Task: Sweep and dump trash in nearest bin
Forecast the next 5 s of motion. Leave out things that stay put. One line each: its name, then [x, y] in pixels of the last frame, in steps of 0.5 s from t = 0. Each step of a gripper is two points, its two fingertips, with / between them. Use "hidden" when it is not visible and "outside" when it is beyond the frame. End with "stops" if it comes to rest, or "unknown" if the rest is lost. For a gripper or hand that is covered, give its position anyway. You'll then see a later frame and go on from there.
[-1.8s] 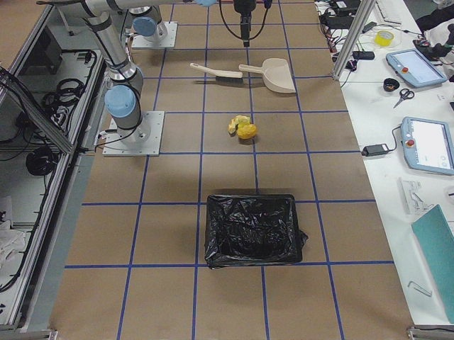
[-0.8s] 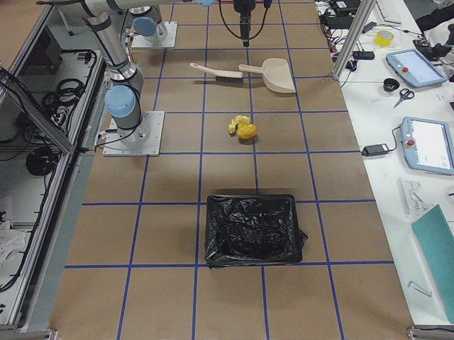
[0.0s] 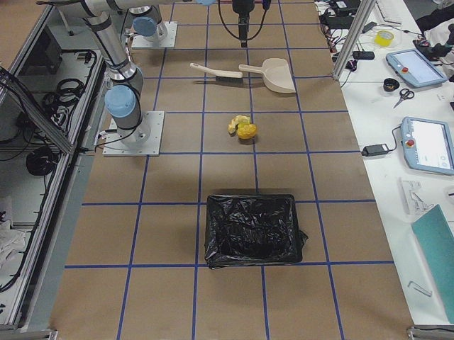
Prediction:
beige dustpan: [275, 74] [275, 74] [275, 74] [275, 74] [275, 74] [275, 74] [275, 74] [275, 74] [276, 74] [279, 71] [283, 68]
robot's left gripper: outside outside outside outside outside outside outside/[228, 0] outside/[227, 2] outside/[225, 4] outside/[225, 6] outside/[225, 8]
robot's right gripper: [246, 33]/[245, 47] [246, 34]/[244, 47] [247, 33]/[245, 47] [245, 34]/[243, 48] [256, 43]/[255, 58] [267, 58]/[266, 72] [262, 61]/[263, 74] [254, 61]/[255, 72] [249, 64]/[250, 74] [248, 68]/[248, 73] [254, 64]/[255, 68]

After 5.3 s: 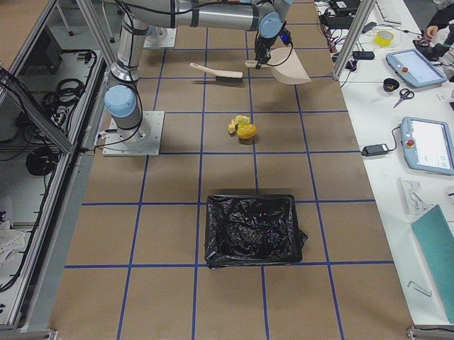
beige dustpan: [285, 67] [272, 90] [260, 114] [253, 131] [247, 148] [242, 160] stops
beige hand brush with black bristles: [220, 74] [220, 74] [220, 74] [220, 74] [220, 74] [220, 74] [220, 74] [219, 75] [223, 74] [230, 77] [237, 84]
robot's left gripper: [225, 2]/[224, 11] [223, 14]/[219, 23] [219, 35]/[214, 44] [215, 54]/[210, 64] [209, 62]/[204, 72] [208, 65]/[203, 75] [208, 68]/[204, 75] [206, 70]/[204, 73] [209, 69]/[208, 72] [216, 75]/[217, 77] [224, 85]/[227, 87]
robot's right gripper: [255, 65]/[257, 69] [246, 80]/[250, 85] [235, 114]/[241, 119] [235, 160]/[243, 163] [241, 176]/[249, 177] stops

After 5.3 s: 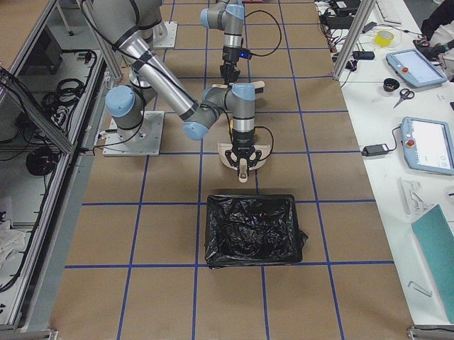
beige hand brush with black bristles: [240, 87] [238, 94] [237, 100] [237, 107] [242, 115] [247, 123] [243, 130] [238, 129] [239, 122] [246, 110] [258, 90]
orange-yellow potato-like lump: [247, 132] [247, 132] [247, 132] [248, 133] [253, 139] [257, 145] [256, 150] stops
curved croissant piece: [237, 123] [237, 123] [237, 123] [237, 123] hidden hidden [235, 143] [229, 147] stops
robot's left gripper: [227, 89]/[230, 90] [231, 96]/[233, 97] [227, 103]/[229, 104] [222, 109]/[225, 110] [222, 119]/[225, 121] [231, 127]/[233, 128] [226, 135]/[229, 136] [221, 133]/[224, 134] [218, 129]/[221, 130] [230, 111]/[233, 113] [242, 89]/[244, 91]

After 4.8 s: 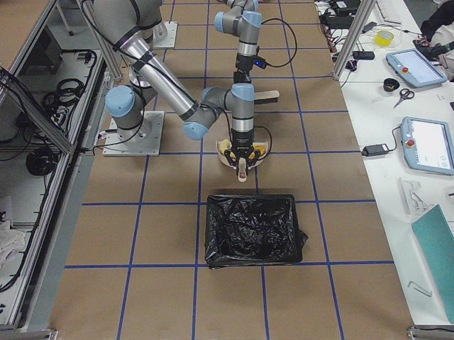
beige dustpan: [242, 155] [242, 155] [242, 155] [242, 155] [242, 155] [244, 154] [247, 152] [249, 153] [245, 178] [241, 202] [240, 218]
beige hand brush with black bristles: [255, 97] [261, 74] [251, 64] [240, 56] [232, 56] [229, 59] [226, 63] [223, 67] [222, 67] [222, 68] [222, 71]
orange-yellow potato-like lump: [256, 150] [256, 150] [256, 150] [256, 150] [256, 150] [259, 150] [262, 150] [264, 152] [263, 178] [261, 202] [263, 214]
curved croissant piece: [228, 147] [228, 147] [228, 147] [228, 147] [228, 147] [229, 145] [232, 143] [233, 143] [227, 166] [222, 187] [221, 203]
yellow sponge piece: hidden hidden hidden hidden hidden hidden hidden [257, 145] [254, 169] [252, 191] hidden
robot's left gripper: [238, 97]/[240, 98] [246, 73]/[248, 75] [240, 54]/[241, 57] [225, 51]/[226, 53] [217, 50]/[218, 53] [212, 54]/[212, 56] [209, 59]/[210, 61] [209, 62]/[209, 63] stops
robot's right gripper: [238, 175]/[246, 175] [238, 175]/[246, 175] [238, 175]/[246, 175] [239, 175]/[246, 175] [238, 175]/[246, 175] [239, 174]/[247, 174] [239, 175]/[246, 176] [239, 179]/[247, 180] [234, 203]/[243, 205] [226, 242]/[237, 244] [222, 258]/[233, 260]

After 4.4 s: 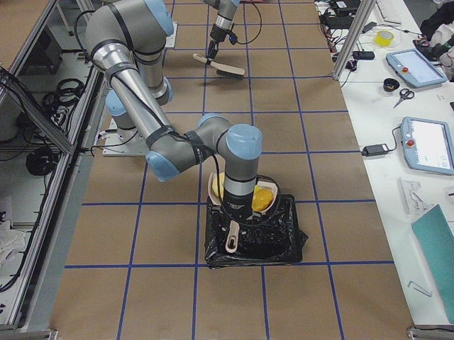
beige dustpan: [241, 200] [240, 215] [240, 231] [237, 240] [241, 240] [245, 240] [253, 231] [266, 212] [278, 189] [289, 166] [294, 145]
beige hand brush with black bristles: [222, 67] [222, 71] [222, 74] [221, 76] [221, 76] [221, 76] [221, 76] [221, 76] [221, 76] [221, 76] [222, 81]
orange-yellow potato-like lump: [261, 200] [263, 212] [264, 223] [262, 215] hidden hidden hidden hidden hidden [260, 215] [260, 215]
curved croissant piece: [222, 185] [221, 200] [220, 215] [216, 224] hidden hidden hidden [240, 240] stops
yellow sponge piece: [252, 191] hidden hidden hidden hidden hidden hidden hidden hidden [260, 231] [260, 231]
robot's left gripper: [208, 63]/[208, 64] [208, 63]/[208, 65] [208, 63]/[209, 65] [209, 62]/[210, 65] [206, 66]/[209, 69] [205, 74]/[209, 77] [202, 75]/[210, 82] [201, 76]/[209, 83] [203, 81]/[205, 84] [204, 79]/[206, 82] [205, 74]/[206, 77]
robot's right gripper: [228, 238]/[238, 240] [222, 257]/[233, 259] [224, 264]/[236, 268] [228, 272]/[240, 275] [232, 276]/[244, 278] [241, 269]/[253, 270] [250, 259]/[263, 259] [256, 235]/[269, 236] [263, 203]/[274, 205] [260, 179]/[269, 183] [256, 158]/[263, 162]

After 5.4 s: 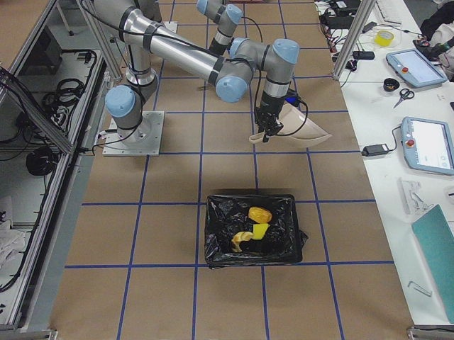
beige dustpan: [297, 129] [301, 118] [302, 107] [301, 102] [299, 97] [298, 92] [295, 81] [292, 71] [285, 70] [278, 70] [276, 71]
beige hand brush with black bristles: [223, 84] [223, 77] [223, 69] stops
robot's left gripper: [206, 72]/[207, 75] [207, 71]/[207, 74] [207, 67]/[207, 70] [207, 66]/[207, 70] [208, 61]/[207, 68] [219, 43]/[219, 52] [238, 18]/[239, 26] outside/[245, 5] outside outside outside
robot's right gripper: [260, 138]/[264, 143] [265, 121]/[268, 126] [265, 111]/[268, 115] [265, 105]/[267, 109] [264, 99]/[266, 104] [264, 94]/[266, 99] [263, 82]/[264, 87] [262, 68]/[263, 72] [254, 64]/[255, 67] [251, 65]/[252, 69] [250, 66]/[251, 70]

